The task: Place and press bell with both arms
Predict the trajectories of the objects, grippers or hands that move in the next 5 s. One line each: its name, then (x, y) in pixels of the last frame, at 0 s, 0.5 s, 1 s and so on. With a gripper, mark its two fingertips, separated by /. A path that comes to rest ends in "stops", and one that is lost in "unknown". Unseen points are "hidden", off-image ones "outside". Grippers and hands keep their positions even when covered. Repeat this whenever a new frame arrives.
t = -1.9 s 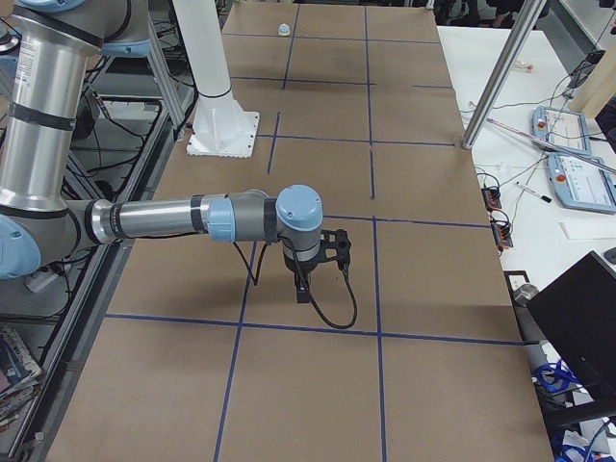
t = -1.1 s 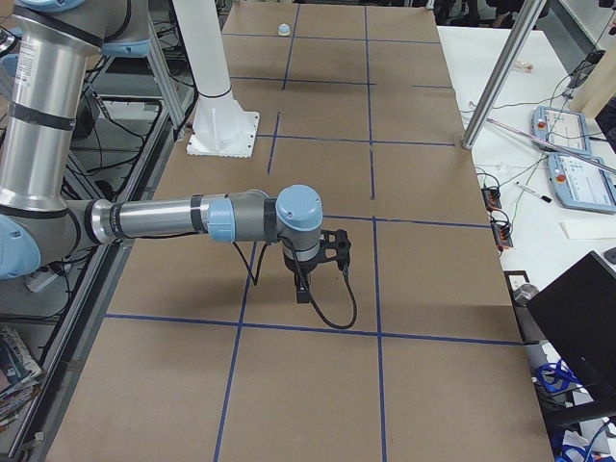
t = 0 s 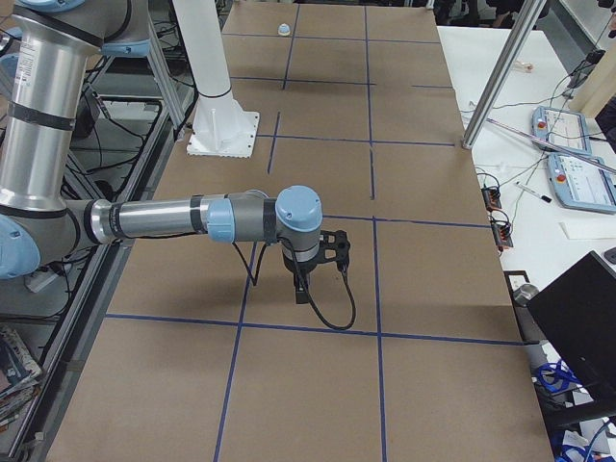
small blue and white bell: (284, 30) (284, 30) (284, 30) (284, 30) (284, 30) (283, 30) (282, 31) (285, 34) (296, 42) (310, 61) (325, 83)
robot's left gripper: outside outside (311, 5)/(308, 13) (299, 19)/(297, 27) (291, 26)/(288, 34) (288, 27)/(285, 35) (286, 28)/(283, 35) (284, 31)/(282, 35) (298, 41)/(298, 44) (308, 62)/(309, 65) (326, 83)/(329, 89)

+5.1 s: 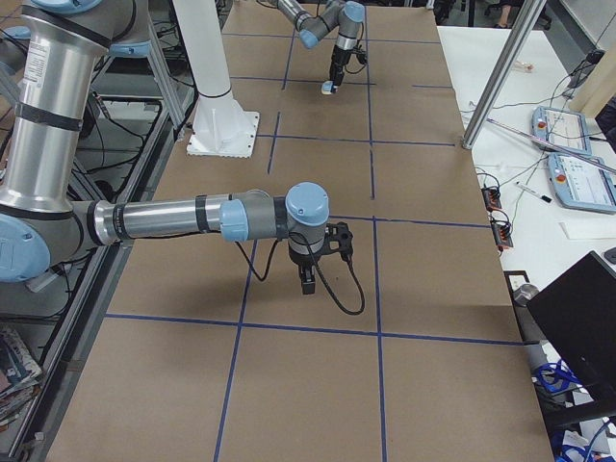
small blue and white bell: (328, 88) (335, 103) (341, 119) (347, 135) hidden hidden hidden hidden hidden (348, 137) (348, 137)
robot's left gripper: (330, 89)/(333, 95) (345, 116)/(349, 125) (346, 127)/(351, 136) (348, 132)/(352, 141) (363, 118)/(371, 130) (369, 83)/(376, 90) (357, 53)/(360, 59) (349, 35)/(349, 42) stops
robot's right gripper: (302, 258)/(306, 289) (301, 260)/(306, 291) (301, 260)/(306, 291) (301, 260)/(306, 291) (305, 257)/(310, 287) (333, 215)/(336, 243) (348, 149)/(348, 172) (347, 127)/(345, 137) (348, 125)/(348, 125) (349, 129)/(349, 129) (348, 133)/(348, 133)

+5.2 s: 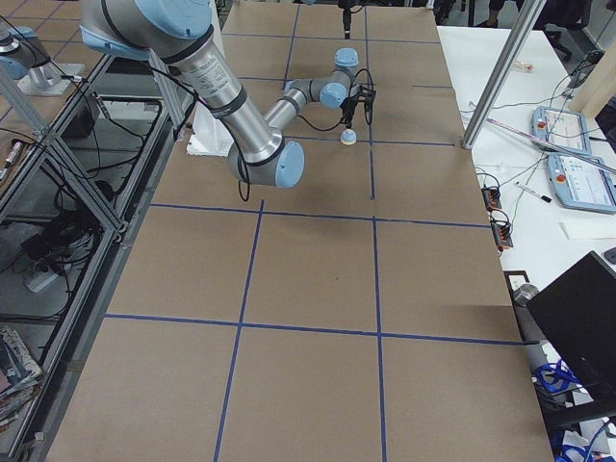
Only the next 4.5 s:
robot's left gripper: (347, 32)/(346, 39) (346, 32)/(345, 39) (346, 24)/(343, 32) outside/(342, 9) outside outside outside stops
robot's right gripper: (349, 128)/(349, 128) (353, 126)/(353, 126) (359, 154)/(359, 155) (364, 198)/(362, 220) (341, 261)/(344, 295) (323, 286)/(327, 323) (310, 285)/(315, 321) (303, 287)/(307, 323) stops

